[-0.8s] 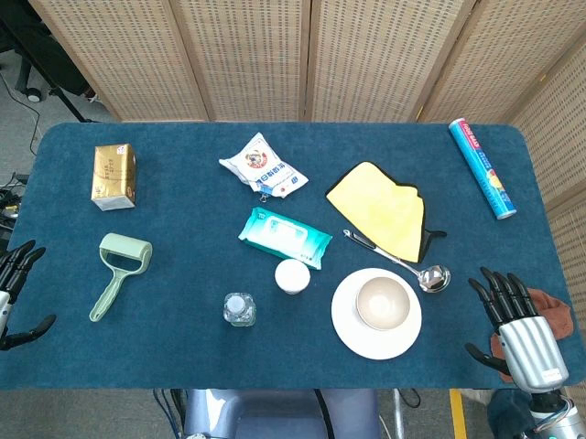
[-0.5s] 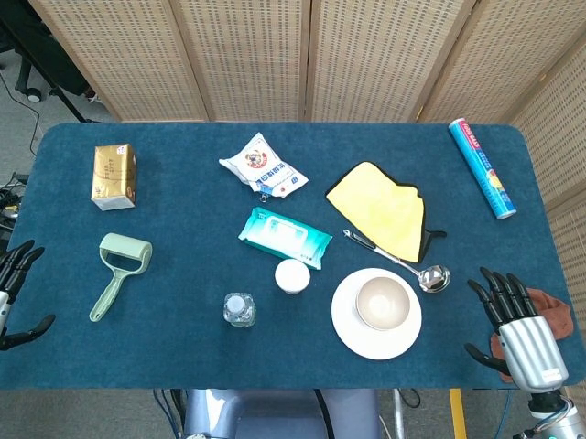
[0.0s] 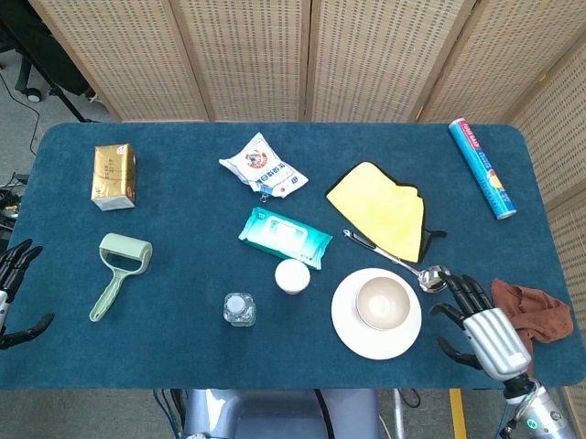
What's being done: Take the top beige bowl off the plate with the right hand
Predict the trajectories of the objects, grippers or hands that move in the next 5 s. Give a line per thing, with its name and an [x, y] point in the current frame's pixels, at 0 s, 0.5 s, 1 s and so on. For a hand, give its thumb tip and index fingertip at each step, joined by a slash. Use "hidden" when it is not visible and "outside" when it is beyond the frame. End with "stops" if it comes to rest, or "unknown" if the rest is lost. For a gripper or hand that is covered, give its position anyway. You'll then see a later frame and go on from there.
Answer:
beige bowl: [383, 303] [383, 303] [383, 303] [382, 303] [374, 303] [372, 299] [356, 317] [332, 343] [306, 357] [301, 356] [301, 353]
right robot hand: [439, 339]/[430, 313] [395, 350]/[385, 329] [389, 343]/[379, 325] [384, 335]/[376, 323] [383, 332]/[381, 326] [383, 327]/[383, 323] [374, 344]/[373, 339] [358, 368]/[355, 363] [332, 376]/[326, 372] [321, 372]/[305, 363] [327, 353]/[306, 336]

